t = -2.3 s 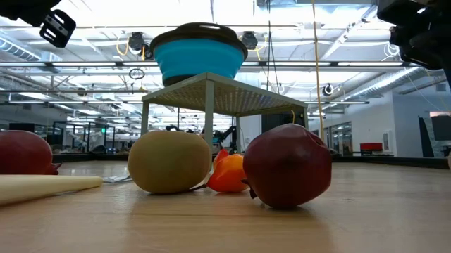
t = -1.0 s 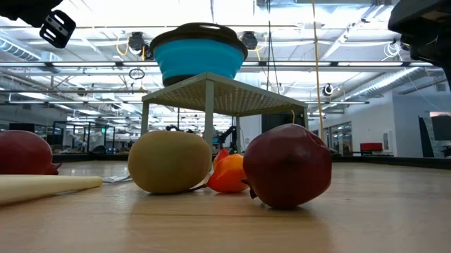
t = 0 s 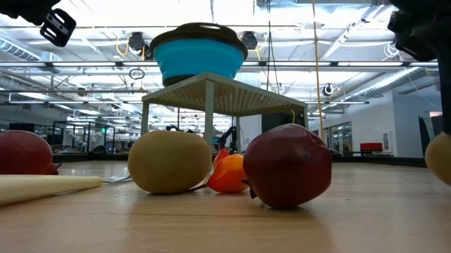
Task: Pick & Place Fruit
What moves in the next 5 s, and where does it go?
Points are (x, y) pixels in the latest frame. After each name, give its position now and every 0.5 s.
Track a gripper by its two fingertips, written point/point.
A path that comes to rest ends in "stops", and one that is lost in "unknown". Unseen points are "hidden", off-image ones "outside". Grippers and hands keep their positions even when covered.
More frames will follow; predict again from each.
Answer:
tan oval fruit: (450, 160) (448, 162) (450, 162) (450, 164) (443, 143) (417, 62) hidden hidden hidden hidden hidden
right gripper: (450, 150)/(450, 153) (448, 146)/(450, 149) outside (443, 163)/(450, 167) (435, 143)/(447, 144) (405, 65)/(431, 53) outside outside outside outside outside

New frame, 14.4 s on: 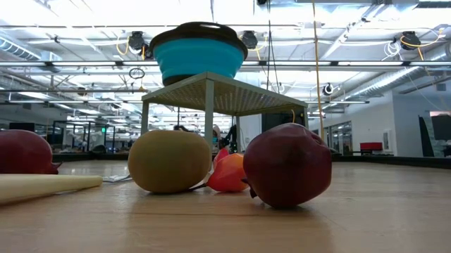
tan oval fruit: hidden hidden hidden (223, 0) (202, 1) (191, 4) (192, 11) (195, 18) hidden hidden hidden
left gripper: outside outside outside outside outside outside outside (202, 5)/(199, 18) (204, 17)/(200, 28) (205, 29)/(201, 39) (204, 34)/(199, 45)

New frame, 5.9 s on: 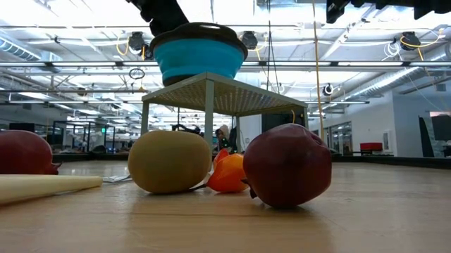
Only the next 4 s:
left gripper: (197, 34)/(193, 51) outside outside outside outside (145, 17)/(141, 20) (128, 26)/(123, 30) (83, 61)/(78, 63) outside

